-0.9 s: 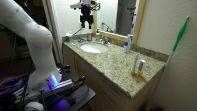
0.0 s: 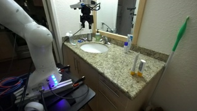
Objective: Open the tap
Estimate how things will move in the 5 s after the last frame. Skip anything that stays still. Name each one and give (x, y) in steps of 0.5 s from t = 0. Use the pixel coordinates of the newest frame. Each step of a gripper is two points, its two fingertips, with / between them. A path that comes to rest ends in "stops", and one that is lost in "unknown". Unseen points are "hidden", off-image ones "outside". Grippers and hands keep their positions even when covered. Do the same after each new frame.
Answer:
gripper: (90, 29)/(84, 28) (99, 20)/(93, 19) (102, 20)/(95, 19) (102, 29)/(96, 29) (103, 28)/(97, 28) (103, 33)/(98, 31) (103, 34)/(98, 32) (104, 36)/(100, 35) (105, 37)/(101, 35) (105, 37)/(101, 36) (103, 37)/(102, 36)

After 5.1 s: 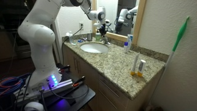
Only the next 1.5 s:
gripper: (104, 37)/(102, 36) (105, 34)/(104, 33) (106, 29)/(103, 28) (101, 19)/(96, 16)

